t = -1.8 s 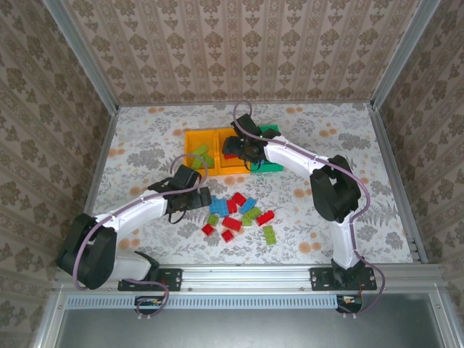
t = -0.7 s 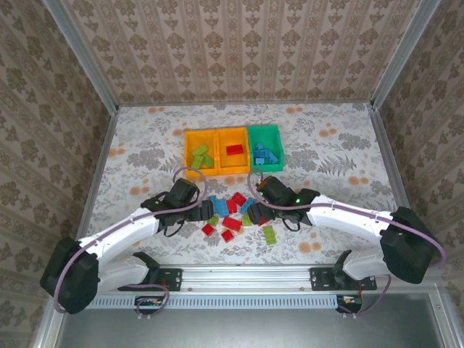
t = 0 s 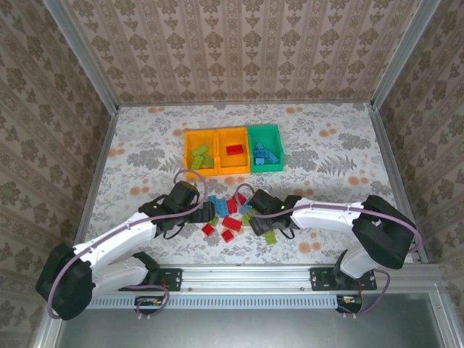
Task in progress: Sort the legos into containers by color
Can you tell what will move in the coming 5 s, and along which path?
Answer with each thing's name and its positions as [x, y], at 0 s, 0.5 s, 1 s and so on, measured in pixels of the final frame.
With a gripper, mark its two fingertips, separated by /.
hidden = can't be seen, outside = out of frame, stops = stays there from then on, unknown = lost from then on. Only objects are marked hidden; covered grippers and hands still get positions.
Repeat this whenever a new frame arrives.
robot's left gripper: [184, 210]/[209, 210] [184, 210]/[209, 209] [186, 212]/[211, 214] [187, 220]/[211, 224] [191, 225]/[213, 230] [195, 224]/[213, 230] [195, 226]/[211, 231] [200, 228]/[209, 231] [201, 224]/[209, 226] [211, 197]/[219, 200] [226, 157]/[234, 160]
robot's right gripper: [258, 224]/[276, 214] [259, 220]/[273, 213] [243, 173]/[259, 170] [229, 156]/[244, 157] [227, 155]/[245, 158] [231, 155]/[249, 158] [232, 156]/[251, 159] [233, 157]/[252, 159] [233, 156]/[251, 158] [243, 152]/[262, 156] [260, 181]/[280, 183]

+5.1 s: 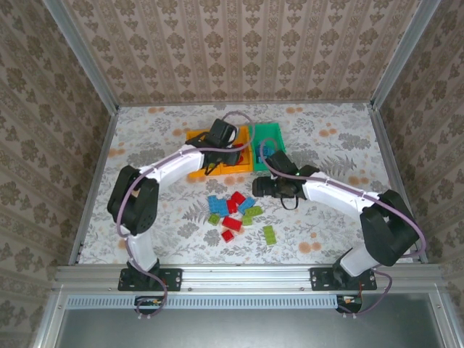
long green brick: [254, 212] [254, 212] hidden hidden hidden hidden hidden hidden hidden [265, 207] [265, 207]
robot's left gripper: [227, 153]/[235, 155] [234, 141]/[244, 144] [232, 143]/[248, 146] [226, 147]/[244, 150] [224, 150]/[241, 153] [222, 154]/[239, 157] [221, 155]/[239, 158] [218, 153]/[239, 156] [205, 155]/[227, 157] [180, 176]/[205, 176] [175, 197]/[200, 199]
robot's right gripper: [258, 189]/[278, 190] [244, 206]/[265, 203] [243, 216]/[263, 210] [248, 215]/[264, 208] [252, 212]/[271, 205] [261, 213]/[282, 207] [252, 215]/[272, 212] [247, 217]/[261, 215] [250, 216]/[257, 215] [218, 176]/[225, 175] [205, 155]/[211, 156]

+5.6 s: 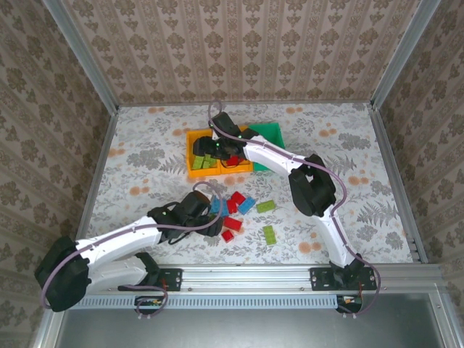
long green brick: [265, 207] [265, 207] [265, 207] hidden hidden hidden hidden hidden hidden [203, 154] [202, 155]
robot's left gripper: [195, 214]/[217, 222] [200, 220]/[218, 226] [207, 218]/[217, 221] [202, 200]/[211, 203] [194, 157]/[204, 157] [198, 145]/[208, 144] [188, 149]/[212, 147] [177, 165]/[202, 163] [170, 186]/[194, 182] [181, 196]/[205, 194] [194, 200]/[218, 196]
robot's right gripper: [197, 151]/[212, 154] [216, 151]/[232, 154] [249, 174]/[268, 177] [266, 195]/[287, 196] [260, 208]/[282, 206] [256, 212]/[278, 206] [256, 209]/[271, 204] [232, 185]/[247, 181] [205, 156]/[218, 157] [197, 147]/[213, 150] [203, 151]/[221, 155]

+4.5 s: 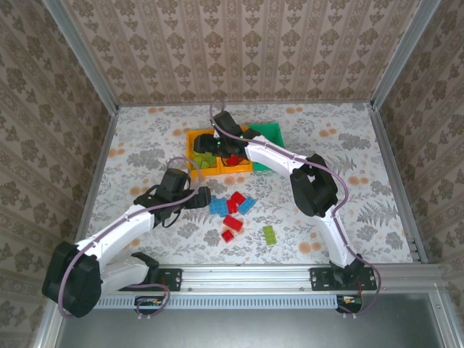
robot's left gripper: [181, 196]/[205, 194] [194, 200]/[218, 196] [199, 202]/[218, 198] [202, 203]/[219, 199] [204, 202]/[219, 199] [199, 203]/[217, 200] [197, 201]/[216, 196] [199, 202]/[215, 198] [200, 201]/[211, 198] [201, 197]/[208, 195] [203, 191]/[212, 190]
robot's right gripper: [197, 147]/[213, 150] [202, 151]/[220, 155] [230, 144]/[252, 147] [282, 153]/[298, 156] [281, 153]/[292, 154] [280, 153]/[291, 155] [279, 154]/[291, 155] [279, 155]/[291, 156] stops

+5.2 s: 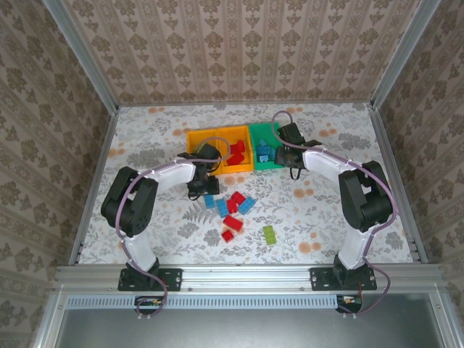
long red brick: [236, 159] [236, 159] [236, 159] [236, 159] [229, 160] stops
long blue brick: [210, 200] [210, 200] [207, 200] [216, 167] [238, 145] [251, 139] [256, 144] [261, 146] stops
long blue brick: [246, 205] [246, 205] [246, 205] [246, 205] [246, 205] [246, 205] [246, 205] [246, 205] [267, 207] [272, 208] [271, 207]
robot's left gripper: [200, 194]/[213, 192] [202, 198]/[214, 196] [204, 198]/[210, 197] [211, 168]/[218, 167] [239, 137]/[245, 136] [252, 134]/[258, 133] [245, 139]/[265, 136] [215, 144]/[237, 140] [208, 150]/[229, 145] [203, 156]/[225, 151] [196, 166]/[218, 162]
robot's right gripper: [281, 158]/[293, 160] [281, 159]/[293, 161] [279, 159]/[290, 161] [279, 158]/[288, 159] [273, 160]/[278, 160] [269, 163]/[285, 166] [254, 186]/[271, 192] [247, 201]/[260, 206] [265, 203]/[276, 207] [274, 200]/[290, 208] [268, 203]/[283, 215]

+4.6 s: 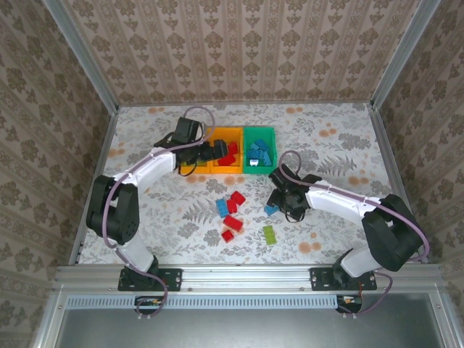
long blue brick: [273, 208] [271, 207] [270, 207] [273, 209] [269, 185] hidden hidden hidden [266, 149] stops
robot's left gripper: [202, 156]/[223, 151] [196, 166]/[218, 161] [195, 166]/[217, 162] [195, 168]/[217, 164] [192, 172]/[214, 167] [192, 183]/[215, 179] [200, 199]/[223, 194] [178, 194]/[200, 184] [159, 200]/[180, 187] stops
robot's right gripper: [274, 204]/[290, 213] [268, 202]/[282, 215] [265, 201]/[278, 215] [267, 203]/[278, 214] [271, 191]/[278, 195] [258, 145]/[265, 147] [254, 139]/[271, 144] [227, 176]/[244, 175] [210, 208]/[226, 204] stops

